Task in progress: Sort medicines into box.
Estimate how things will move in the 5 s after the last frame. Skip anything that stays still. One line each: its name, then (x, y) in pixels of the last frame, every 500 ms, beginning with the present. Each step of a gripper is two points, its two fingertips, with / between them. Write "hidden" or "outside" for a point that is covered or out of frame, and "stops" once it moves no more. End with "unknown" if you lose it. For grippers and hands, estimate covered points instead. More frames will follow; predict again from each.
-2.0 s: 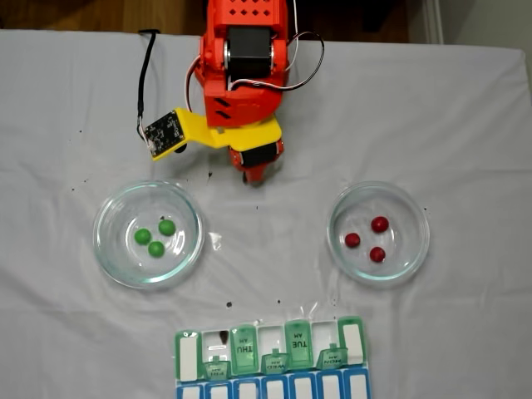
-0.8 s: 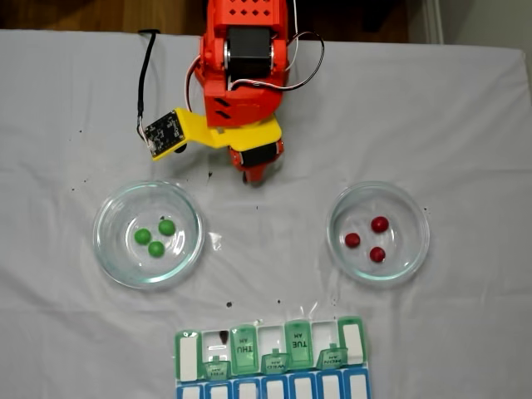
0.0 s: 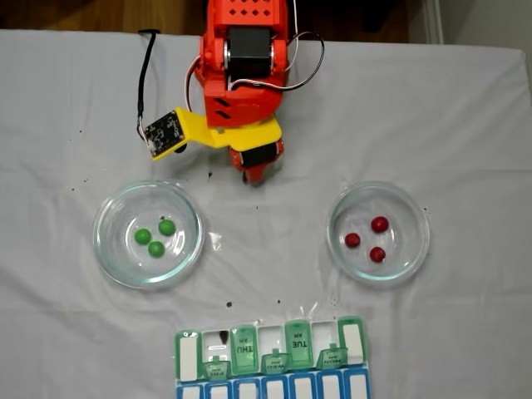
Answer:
gripper: (242, 174)/(242, 174) (262, 180)/(262, 181) (312, 194)/(312, 194) (353, 201)/(353, 201) (383, 198)/(383, 198) (382, 218)/(383, 218) (379, 215)/(394, 223) (371, 215)/(397, 229) (363, 207)/(389, 224) (357, 206)/(382, 224) (363, 201)/(379, 215)

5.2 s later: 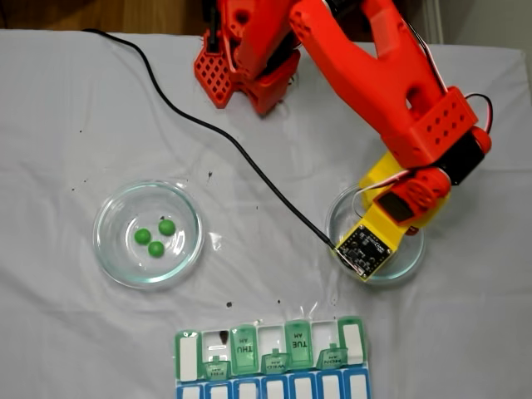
red pill: hidden (371, 216) (371, 216) (368, 216) (366, 218) (361, 220) (355, 220) (354, 217) (353, 214) stops
red pill: hidden (351, 238) (350, 235) (345, 225) (345, 223) (346, 227) (348, 231) (357, 224) (366, 217) (368, 213) (369, 212)
gripper: (362, 202)/(377, 216) (362, 201)/(375, 214) (357, 196)/(368, 208) (356, 193)/(356, 193) (357, 194)/(363, 201) (362, 195)/(380, 216) (360, 193)/(372, 206) (350, 187)/(361, 199) (346, 184)/(362, 198) (345, 182)/(363, 200) (352, 185)/(366, 204)

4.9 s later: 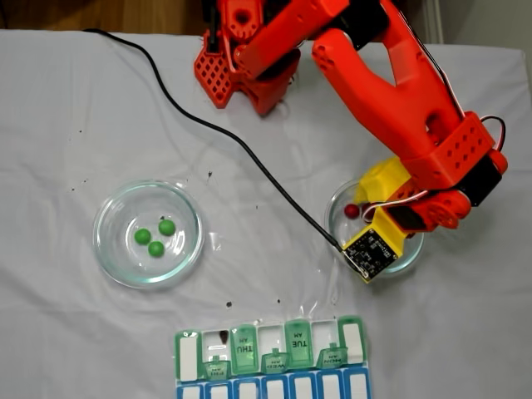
red pill: (352, 211) (352, 212) (352, 211) (349, 214) (342, 222) (342, 221) (343, 224) (341, 226) stops
red pill: (368, 211) (370, 212) (369, 211) (362, 209) (350, 210) (354, 209) (352, 211) stops
gripper: (350, 183)/(365, 201) (360, 186)/(371, 204) (361, 183)/(370, 198) (360, 178)/(362, 182) (356, 174)/(359, 180) (356, 175)/(373, 197) (346, 183)/(373, 206) (339, 191)/(368, 215) (331, 181)/(363, 205) (329, 185)/(361, 206) (324, 183)/(355, 203)

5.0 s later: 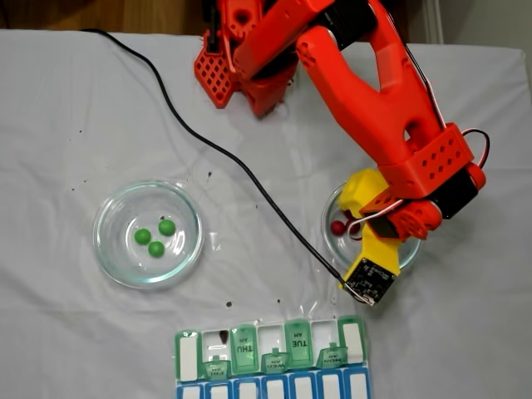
red pill: (350, 213) hidden hidden hidden hidden hidden hidden hidden hidden (320, 331) (320, 331)
gripper: (324, 183)/(355, 203) (320, 181)/(347, 198) (321, 177)/(332, 184) (324, 177)/(331, 183) (364, 210)/(372, 218) (333, 284)/(340, 295) (305, 312)/(311, 323) (316, 321)/(321, 332) (318, 330)/(324, 340) (320, 315)/(339, 338) (315, 288)/(316, 289)

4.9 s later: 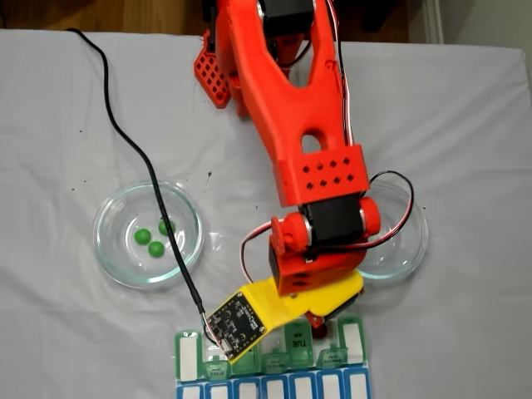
gripper: (309, 302)/(309, 303) (352, 238)/(357, 244) (345, 212)/(364, 231) (340, 207)/(360, 229) (337, 208)/(355, 227) (332, 204)/(351, 226) (331, 198)/(346, 215) (330, 198)/(336, 205) (336, 203)/(341, 210) (349, 245)/(355, 252) (265, 307)/(269, 316)

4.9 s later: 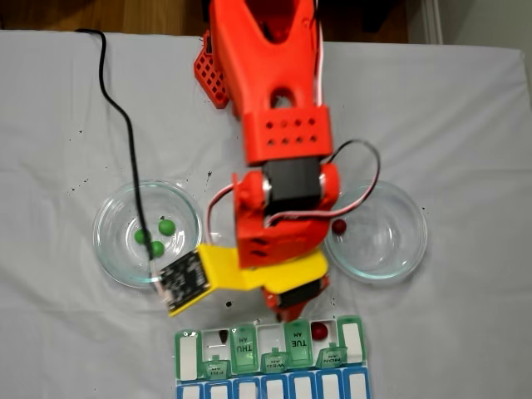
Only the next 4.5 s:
gripper: (274, 302)/(278, 311) (263, 317)/(266, 325) (268, 340)/(272, 349) (273, 338)/(283, 361) (304, 301)/(304, 302) (358, 248)/(358, 248) (337, 213)/(340, 213) (335, 215)/(346, 216) (331, 219)/(352, 220) (325, 225)/(346, 224)

